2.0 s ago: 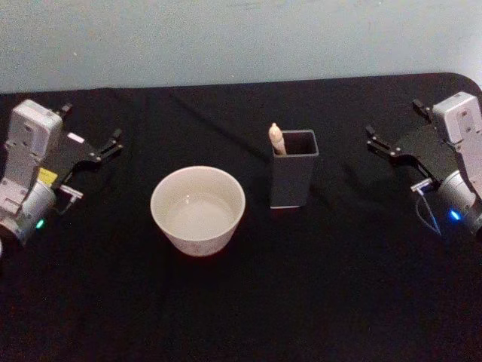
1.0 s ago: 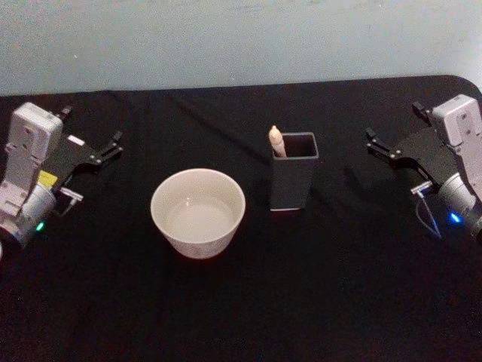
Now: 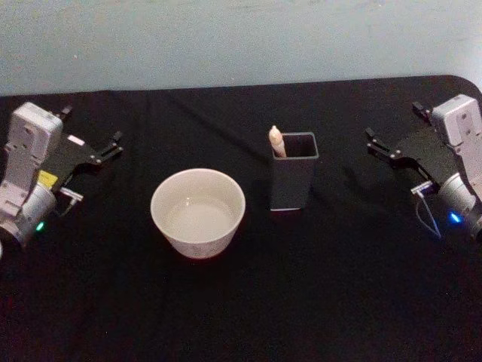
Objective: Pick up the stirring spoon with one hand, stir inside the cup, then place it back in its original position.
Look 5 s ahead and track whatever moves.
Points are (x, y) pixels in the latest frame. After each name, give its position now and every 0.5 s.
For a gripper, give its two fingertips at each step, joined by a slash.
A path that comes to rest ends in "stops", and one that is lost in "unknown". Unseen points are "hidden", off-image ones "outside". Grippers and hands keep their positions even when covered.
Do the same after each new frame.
robot's right gripper: (371, 127)/(415, 102) (370, 124)/(414, 99) (348, 134)/(387, 105) (307, 161)/(340, 127) (274, 162)/(307, 128) (256, 145)/(292, 115) (253, 138)/(290, 110) (251, 140)/(288, 113) (254, 138)/(284, 115) (263, 131)/(276, 121) (266, 130)/(274, 124)

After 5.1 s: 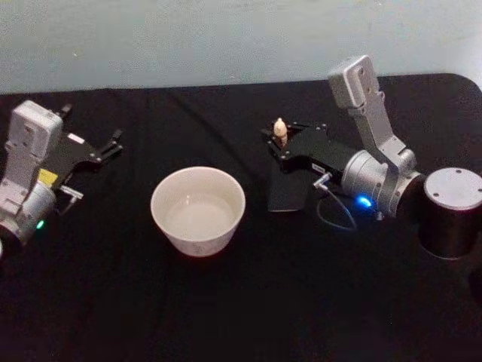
spoon with cream handle: (282, 155) (284, 149) (288, 134) (291, 118) (288, 101) (280, 87) (242, 110) (216, 153) (201, 178) (200, 179) (208, 178)
robot's right gripper: (266, 130)/(274, 124) (270, 123)/(278, 118) (274, 108)/(282, 102) (279, 87)/(288, 81) (287, 49)/(297, 43) (274, 39)/(284, 34) (224, 72)/(233, 65) (195, 125)/(203, 117) (181, 147)/(189, 140) (182, 145)/(189, 138) (190, 144)/(198, 137)

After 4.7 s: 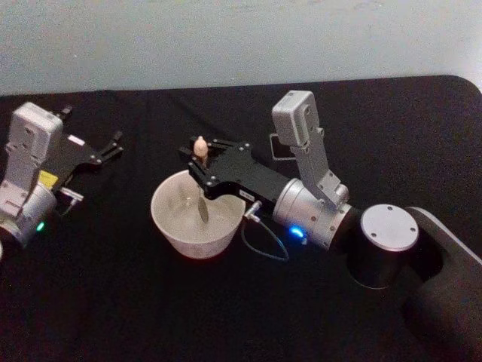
spoon with cream handle: (201, 177) (212, 179) (218, 184) (210, 192) (197, 189) (204, 174) (217, 174) (214, 185) (208, 189) (212, 182) (217, 176)
robot's right gripper: (184, 145)/(192, 138) (196, 143)/(203, 136) (204, 153)/(212, 146) (192, 169)/(199, 161) (177, 161)/(184, 153) (187, 140)/(195, 133) (204, 140)/(212, 133) (200, 156)/(208, 149) (182, 161)/(190, 154) (180, 144)/(188, 138) (200, 137)/(208, 130)

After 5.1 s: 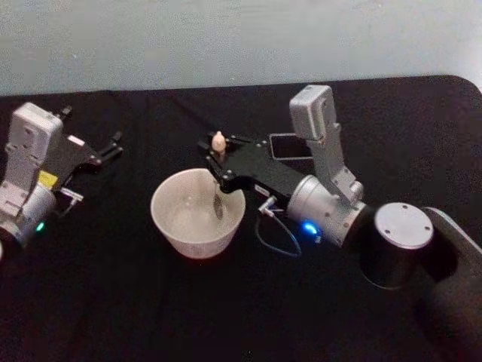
spoon with cream handle: (218, 174) (212, 189) (201, 195) (195, 180) (205, 170) (226, 145) (253, 110) (280, 75) (307, 91) (306, 105) (300, 124)
robot's right gripper: (203, 140)/(211, 134) (205, 161)/(212, 154) (183, 167)/(191, 159) (175, 150)/(183, 143) (192, 136)/(201, 130) (196, 127)/(204, 121) (216, 76)/(225, 70) (278, 32)/(288, 27) (308, 46)/(319, 42) (303, 59)/(313, 55) (294, 85)/(304, 81)

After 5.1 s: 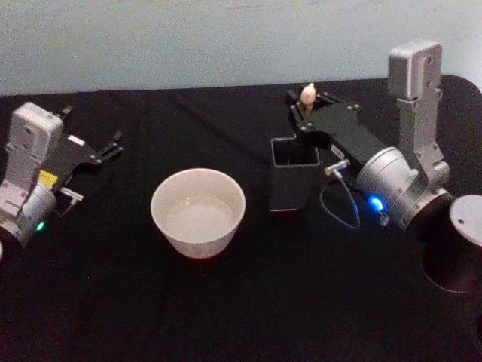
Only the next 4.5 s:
spoon with cream handle: (299, 128) (295, 138) (294, 135) (290, 137) (286, 141) (281, 146) (279, 148) stops
robot's right gripper: (292, 89)/(302, 85) (285, 102)/(294, 98) (284, 101)/(294, 97) (277, 102)/(299, 94) (267, 107)/(310, 90) (267, 103)/(314, 86) (327, 69)/(376, 57) (335, 114)/(380, 102) (331, 129)/(376, 116) (331, 128)/(376, 115)

